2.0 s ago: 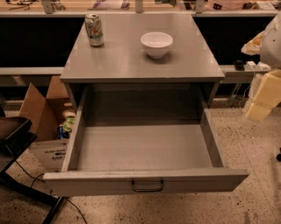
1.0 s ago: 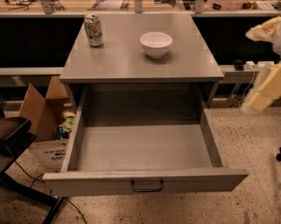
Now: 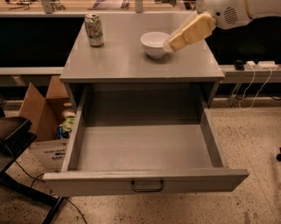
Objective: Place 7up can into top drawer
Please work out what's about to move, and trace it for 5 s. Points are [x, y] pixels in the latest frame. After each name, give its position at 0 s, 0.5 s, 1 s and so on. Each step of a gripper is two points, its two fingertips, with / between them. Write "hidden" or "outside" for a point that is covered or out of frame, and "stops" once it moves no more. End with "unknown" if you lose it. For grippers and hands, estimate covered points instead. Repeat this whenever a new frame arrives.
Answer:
7up can: [94, 30] [94, 30] [94, 30] [94, 30] [94, 30] [94, 30] [94, 30] [94, 30] [92, 29] [105, 19] [117, 8]
robot gripper: [166, 47]/[187, 0] [160, 45]/[180, 0] [138, 39]/[157, 2] [115, 37]/[136, 6] [94, 45]/[120, 14] [86, 42]/[111, 13] [80, 37]/[104, 14] [80, 30]/[95, 16] [81, 27]/[92, 18] [95, 17]/[106, 11] [109, 7]/[120, 5]

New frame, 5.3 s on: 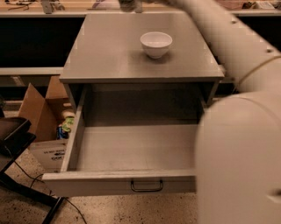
7up can: [126, 1] [130, 16] [135, 31] [142, 64] [149, 101] [150, 117] [148, 124] [149, 125] [150, 127] [147, 129] [144, 130]
robot gripper: [118, 0]/[130, 0] [119, 14]/[133, 7] [121, 29]/[136, 14] [127, 62]/[145, 43] [136, 100]/[153, 84] [139, 117]/[155, 102] [137, 124]/[153, 110] [136, 127]/[156, 108] [134, 129]/[159, 107] [132, 134]/[164, 105] [130, 138]/[164, 103]

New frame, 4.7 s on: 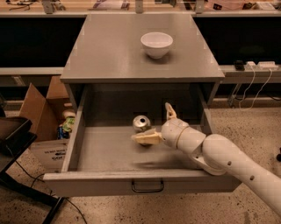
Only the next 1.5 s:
robot gripper: [131, 137]/[167, 104] [129, 136]/[163, 100] [132, 128]/[167, 86] [136, 123]/[172, 76]

